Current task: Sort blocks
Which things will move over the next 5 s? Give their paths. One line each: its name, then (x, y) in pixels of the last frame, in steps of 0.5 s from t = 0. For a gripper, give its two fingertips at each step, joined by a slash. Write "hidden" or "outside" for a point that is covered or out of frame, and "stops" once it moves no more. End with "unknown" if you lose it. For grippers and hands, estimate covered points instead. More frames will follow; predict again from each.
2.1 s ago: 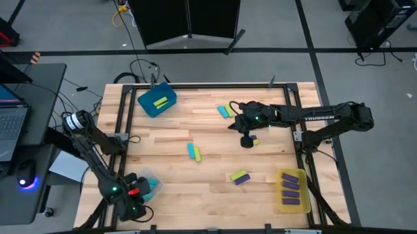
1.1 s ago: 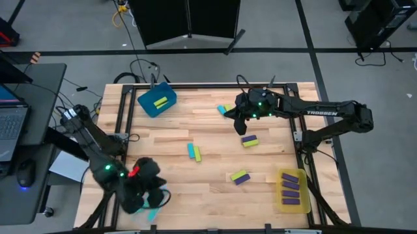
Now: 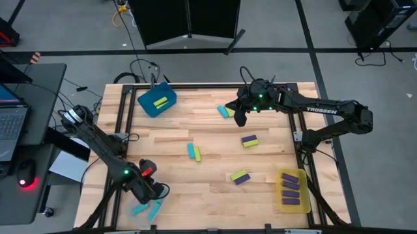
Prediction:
robot's left gripper: (151, 183)/(151, 183) (152, 179)/(152, 179) (167, 162)/(167, 162) (185, 141)/(185, 141) (191, 126)/(191, 126) (192, 116)/(192, 116) (188, 102)/(188, 102) (185, 98)/(186, 99) stops
robot's right gripper: (226, 107)/(226, 106) (226, 107)/(226, 106) (226, 106)/(226, 106) (225, 108)/(225, 108) (217, 109)/(217, 109) (215, 108)/(216, 107) (229, 108)/(234, 105) (227, 109)/(233, 106) (225, 110)/(230, 108) (228, 109)/(233, 106) (228, 106)/(233, 104)

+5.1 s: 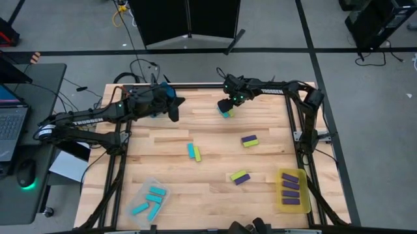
lime green block: (229, 110) (230, 110) (233, 110) (224, 97) (210, 79) (206, 82) (206, 81) (206, 81) (206, 81) (204, 80) (197, 80)
robot's left gripper: (185, 99)/(185, 99) (185, 101)/(185, 101) (185, 100)/(185, 100) (185, 96)/(185, 96) (189, 91)/(189, 92) (199, 85)/(197, 88) (204, 83)/(202, 87) (205, 81)/(203, 85) (211, 82)/(209, 86) (210, 83)/(209, 86) (202, 76)/(202, 80)
robot's right gripper: (227, 107)/(232, 104) (227, 109)/(232, 107) (230, 111)/(235, 108) (227, 102)/(230, 101) (208, 77)/(209, 75) (204, 83)/(204, 79) (204, 79)/(205, 76) (204, 78)/(205, 76) (204, 78)/(205, 76) (204, 79)/(205, 76) (207, 72)/(209, 67)

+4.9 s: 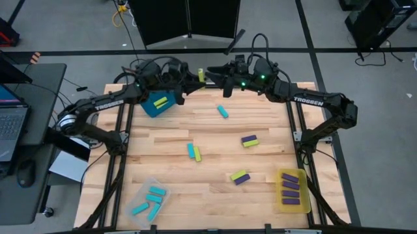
lime green block: (201, 79) (182, 84) (162, 90) (157, 95) (156, 97) (156, 97) (156, 97) (156, 97) (156, 97) hidden hidden
robot's left gripper: (206, 79)/(205, 83) (179, 78)/(181, 82) (156, 92)/(159, 95) (155, 97)/(157, 100) (155, 97)/(157, 100) (155, 95)/(157, 99) (154, 89)/(157, 92) (159, 78)/(159, 78) (164, 84)/(164, 85) (177, 102)/(177, 102) (182, 111)/(182, 111)
robot's right gripper: (206, 73)/(208, 68) (208, 71)/(208, 68) (207, 73)/(208, 71) (206, 76)/(207, 75) (206, 76)/(207, 75) (206, 76)/(207, 75) (206, 78)/(207, 77) (214, 95)/(214, 94) (228, 117)/(230, 115) (240, 138)/(244, 131) (242, 147)/(245, 141)

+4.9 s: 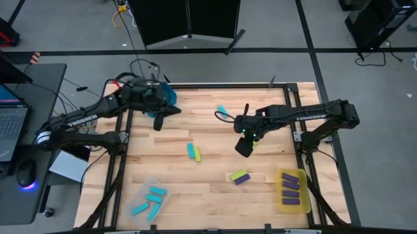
purple block: hidden (249, 138) (249, 138) (249, 138) (249, 137) (247, 134) (250, 135) (277, 157) (287, 177) (291, 188) (290, 191)
robot's left gripper: (181, 111)/(181, 111) (183, 99)/(183, 99) (182, 95)/(182, 96) (182, 96)/(183, 97) (182, 96)/(183, 97) (182, 96)/(183, 97) (182, 96)/(183, 97) (182, 96)/(182, 96) (181, 93)/(182, 94) (181, 93)/(181, 93) (182, 98)/(182, 98)
robot's right gripper: (241, 145)/(246, 138) (230, 138)/(234, 132) (224, 120)/(229, 116) (245, 138)/(247, 130) (252, 141)/(251, 133) (247, 138)/(247, 134) (245, 136)/(245, 132) (283, 162)/(284, 158) (298, 183)/(298, 178) (292, 187)/(292, 183) (294, 196)/(293, 186)

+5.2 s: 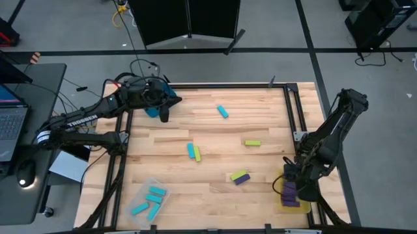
teal block: (223, 112) (223, 112) (223, 112) hidden (223, 112) (221, 111) (215, 108) (207, 110) (205, 114) stops
robot's left gripper: (182, 99)/(182, 99) (183, 102)/(183, 102) (183, 103)/(183, 103) (183, 107)/(183, 107) (183, 107)/(183, 107) (183, 107)/(183, 107) (186, 108)/(186, 108) (198, 112)/(199, 112) (197, 111)/(199, 110) (200, 115)/(202, 113) (201, 115)/(202, 114)
robot's right gripper: (298, 192)/(297, 182) (268, 162)/(270, 156) (218, 128)/(223, 123) (214, 120)/(219, 115) (220, 117)/(227, 112) (223, 119)/(230, 114) (220, 114)/(222, 112) (211, 114)/(213, 110) (210, 120)/(211, 115) stops

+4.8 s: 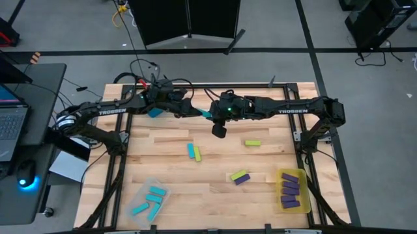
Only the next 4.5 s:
teal block: (204, 113) (204, 112) (202, 106) (190, 113) (165, 140) (157, 152) (156, 172) (150, 191) (150, 196) (149, 201)
robot's left gripper: (200, 115)/(202, 114) (201, 114)/(202, 114) (202, 110)/(203, 110) (192, 108)/(191, 108) (163, 140)/(163, 140) (153, 150)/(154, 151) (152, 173)/(153, 174) (143, 194)/(144, 195) (142, 202)/(143, 204) (140, 204)/(141, 205)
robot's right gripper: (207, 118)/(209, 114) (207, 118)/(208, 114) (206, 119)/(209, 111) (212, 110)/(215, 101) (216, 107)/(219, 99) stops

